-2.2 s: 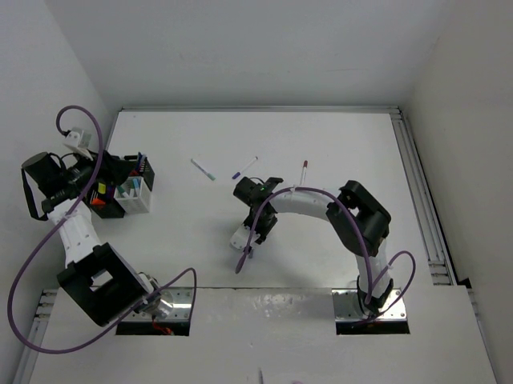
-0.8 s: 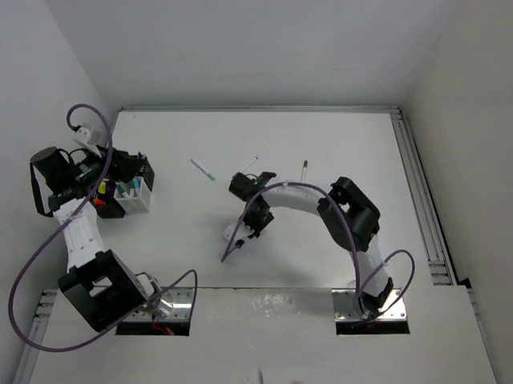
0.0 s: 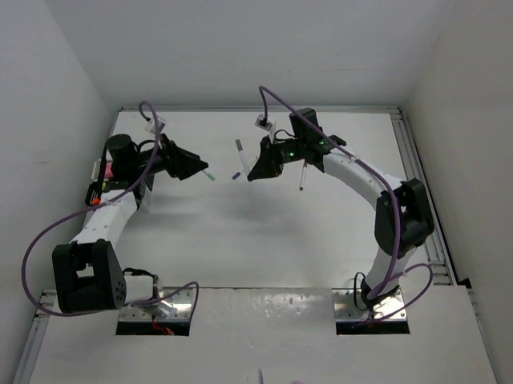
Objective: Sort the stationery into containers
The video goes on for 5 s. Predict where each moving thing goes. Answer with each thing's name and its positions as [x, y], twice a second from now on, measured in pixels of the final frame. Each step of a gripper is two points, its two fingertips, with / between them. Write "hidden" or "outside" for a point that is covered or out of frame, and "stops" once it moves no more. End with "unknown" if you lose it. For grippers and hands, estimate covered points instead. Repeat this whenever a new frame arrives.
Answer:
white marker with grey cap: [243, 158] [230, 165] [218, 170] [152, 158] [123, 172] [125, 186] [127, 191] stops
white marker with brown cap: [304, 175] [304, 175] [304, 175] [304, 175] [304, 175] [304, 175] [304, 175] [298, 192] [297, 213] [298, 218] [297, 218]
left gripper: [208, 166]/[200, 158] [221, 159]/[214, 152] [221, 155]/[219, 152] [150, 142]/[149, 139] [120, 156]/[120, 152] [122, 163]/[113, 151] [123, 164]/[111, 149] [124, 163]/[111, 148] [123, 159]/[108, 145] stops
right gripper: [248, 178]/[249, 181] [234, 185]/[236, 188] [230, 188]/[234, 191] [250, 182]/[265, 182] [260, 178]/[278, 176] [284, 173]/[300, 172] [299, 178]/[309, 178] [297, 197]/[302, 196] [303, 222]/[308, 220] [308, 230]/[314, 226] [309, 231]/[315, 225]

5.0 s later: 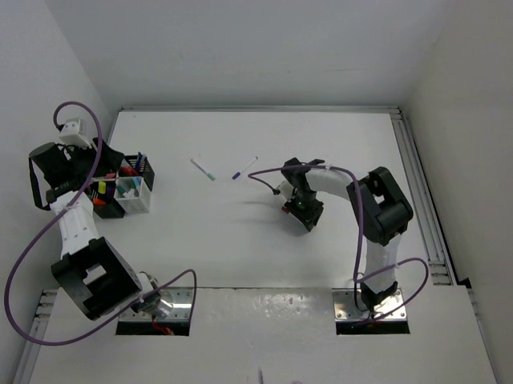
white marker with brown cap: [297, 218] [297, 218] [269, 188] [240, 157] [227, 154] [210, 158] [140, 160] [123, 177] [125, 195] stops
left gripper: [123, 157]/[107, 144] [124, 157]/[107, 144] [164, 155]/[151, 144] [205, 153]/[195, 145] [221, 147]/[214, 138] [210, 140]/[208, 136] [137, 143]/[136, 138] [118, 160]/[117, 157] [127, 164]/[113, 153] [135, 161]/[113, 149] [136, 159]/[111, 144]
right gripper: [309, 231]/[315, 225] [305, 227]/[309, 225] [274, 200]/[277, 200] [242, 172]/[244, 174] [229, 169]/[231, 172] [223, 172]/[227, 175] [227, 171]/[241, 174] [238, 171]/[252, 176] [237, 167]/[256, 183] [232, 159]/[252, 171] [239, 153]/[250, 165]

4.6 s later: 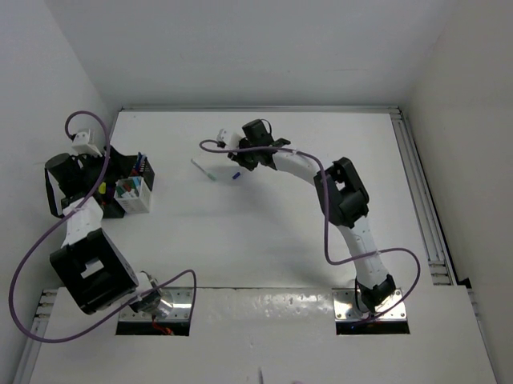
white marker with blue cap: [245, 168] [245, 168] [250, 182] [255, 198] [255, 198] [255, 198] [255, 198] hidden hidden [264, 221] [258, 219]
left gripper: [136, 160]/[113, 148] [136, 158]/[111, 143] [136, 154]/[109, 139] [139, 153]/[109, 139] [145, 156]/[111, 142] [147, 162]/[114, 147] [145, 165]/[113, 150] [136, 164]/[106, 149] [136, 165]/[105, 150] [136, 163]/[105, 152] [148, 168]/[122, 158]
right gripper: [231, 158]/[251, 170] [240, 153]/[250, 164] [249, 176]/[256, 177] [255, 196]/[261, 196] [254, 186]/[268, 195] [255, 192]/[261, 199] [254, 200]/[261, 206] [258, 210]/[268, 214] [265, 226]/[280, 226] [267, 222]/[279, 228] [270, 221]/[275, 226]

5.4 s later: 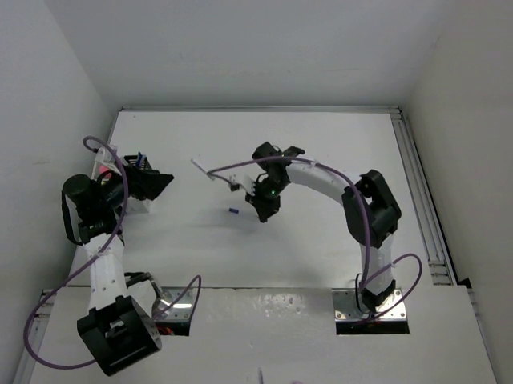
white marker with blue cap: [247, 214] [226, 179] [219, 185] [207, 192] [170, 188] [133, 184] [125, 187] [128, 191] stops
white marker with green cap: [203, 170] [203, 170] [203, 170] [203, 170] [203, 170] [203, 170] [203, 170] [203, 170] [203, 170] [217, 182] [254, 194]
left gripper: [173, 177]/[159, 171] [197, 189]/[187, 182] [204, 180]/[197, 173] [205, 173]/[202, 169] [166, 170]/[164, 166] [127, 167]/[126, 163] [121, 168]/[114, 161] [130, 167]/[108, 154] [131, 166]/[107, 152] [134, 161]/[105, 149] [136, 164]/[108, 153]
right gripper: [261, 219]/[265, 222] [236, 192]/[239, 196] [229, 198]/[232, 202] [220, 203]/[224, 207] [216, 195]/[224, 196] [211, 186]/[224, 186] [209, 183]/[222, 183] [206, 176]/[217, 179] [210, 179]/[218, 183] [227, 191]/[234, 192] [238, 198]/[247, 199]

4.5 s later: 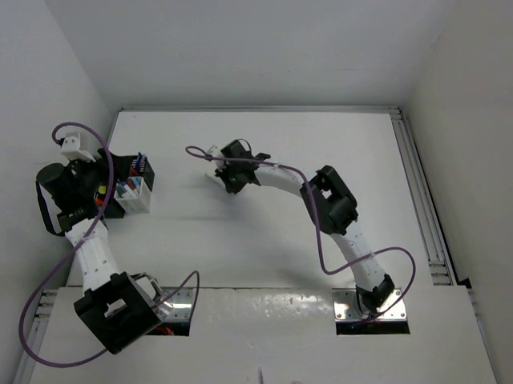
white marker with green cap: [218, 182] [257, 195] [286, 204] [286, 204] [286, 205] [286, 204] [276, 199] [249, 187] [249, 197] hidden hidden
left gripper: [135, 161]/[105, 149] [136, 164]/[109, 153] [137, 167]/[112, 157] [138, 167]/[112, 158] [138, 167]/[112, 158] [140, 167]/[116, 157] [167, 176]/[152, 162] [228, 201]/[234, 178] [249, 206]/[243, 189] [258, 210]/[253, 200] [260, 210]/[256, 205]
right gripper: [228, 191]/[235, 193] [239, 199]/[248, 200] [250, 201]/[261, 200] [274, 198]/[283, 195] [280, 205]/[286, 201] [282, 204]/[286, 201] [272, 199]/[275, 198] [246, 186]/[249, 188] [247, 195]/[249, 197] stops

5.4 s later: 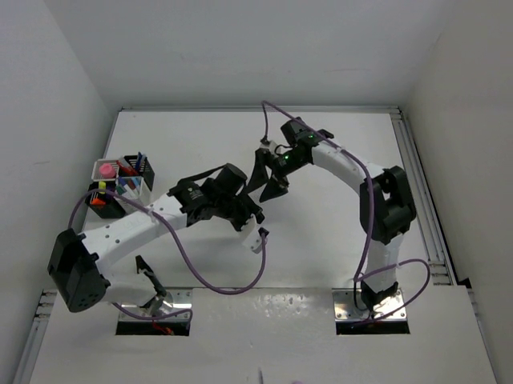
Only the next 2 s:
white marker with green cap: hidden [135, 158] [129, 173] [132, 180] [135, 188]
left gripper: [261, 211]/[258, 206] [172, 163]/[171, 159] [123, 155]/[122, 150] [128, 166]/[120, 157] [133, 177]/[118, 164]
right gripper: [244, 191]/[260, 202] [292, 183]/[305, 194] [311, 186]/[323, 196] [309, 190]/[322, 199] [307, 194]/[320, 202]

